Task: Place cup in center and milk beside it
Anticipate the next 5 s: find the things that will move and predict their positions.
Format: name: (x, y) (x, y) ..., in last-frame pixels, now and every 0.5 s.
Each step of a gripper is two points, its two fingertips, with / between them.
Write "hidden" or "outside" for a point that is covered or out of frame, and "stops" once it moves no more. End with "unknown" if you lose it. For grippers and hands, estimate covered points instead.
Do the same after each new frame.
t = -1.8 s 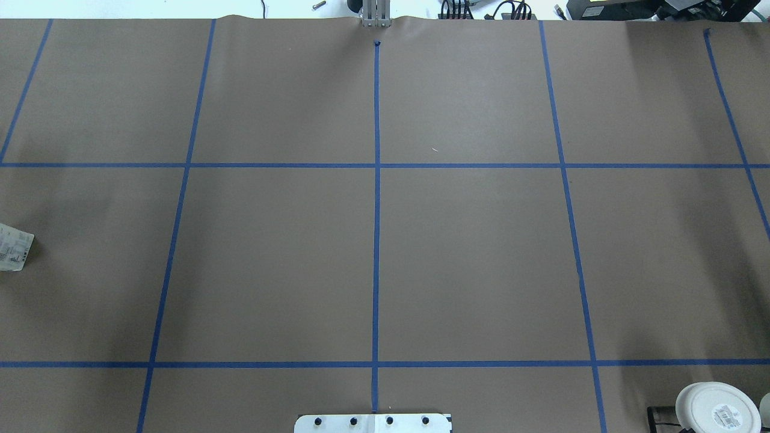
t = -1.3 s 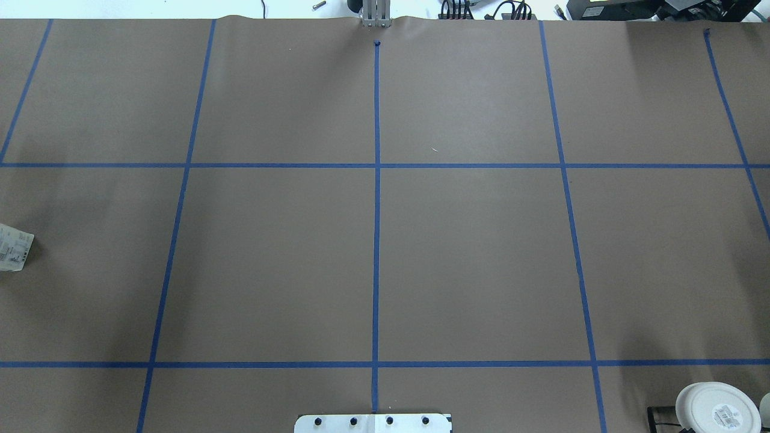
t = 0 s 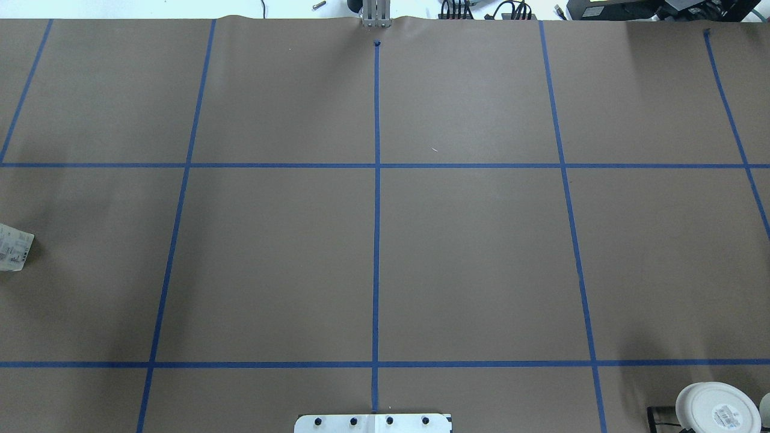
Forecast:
white mug: hidden hidden hidden (718, 205) (605, 168) (470, 164) (391, 165) (387, 170) (395, 175) stops
robot's right gripper: outside outside outside outside (602, 157)/(603, 158) (457, 160)/(459, 161) (411, 161)/(414, 161) (403, 152)/(434, 158) (430, 142)/(475, 152) (443, 136)/(488, 148) (467, 131)/(513, 145)

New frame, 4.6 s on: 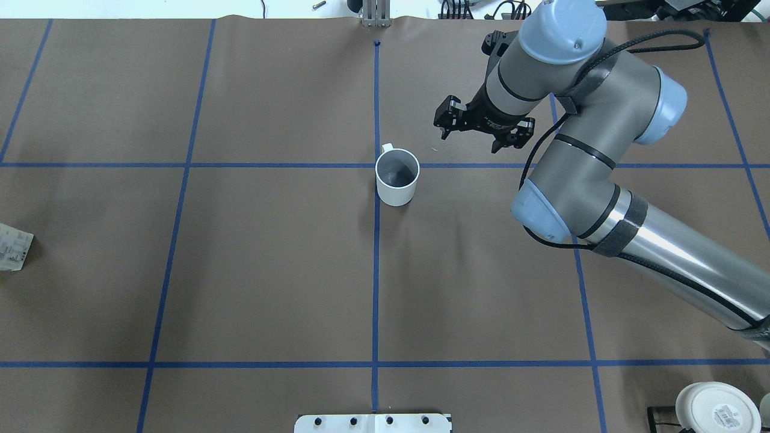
blue and white milk carton: (7, 245) (12, 231) (66, 186) (209, 152) (314, 157) (353, 167) (357, 171) stops
robot's left gripper: outside outside (5, 131)/(33, 126) (186, 135)/(210, 130) (309, 135)/(332, 131) (336, 156)/(365, 152) (314, 148)/(368, 141) (187, 126)/(244, 127) (16, 93)/(73, 108) outside outside
robot's right gripper: (445, 135)/(491, 147) (481, 129)/(526, 143) (557, 139)/(604, 150) (622, 155)/(671, 160) (662, 167)/(711, 167) (667, 167)/(716, 168) (666, 166)/(715, 166) (674, 163)/(723, 163) (719, 160)/(768, 158) (758, 164)/outside outside

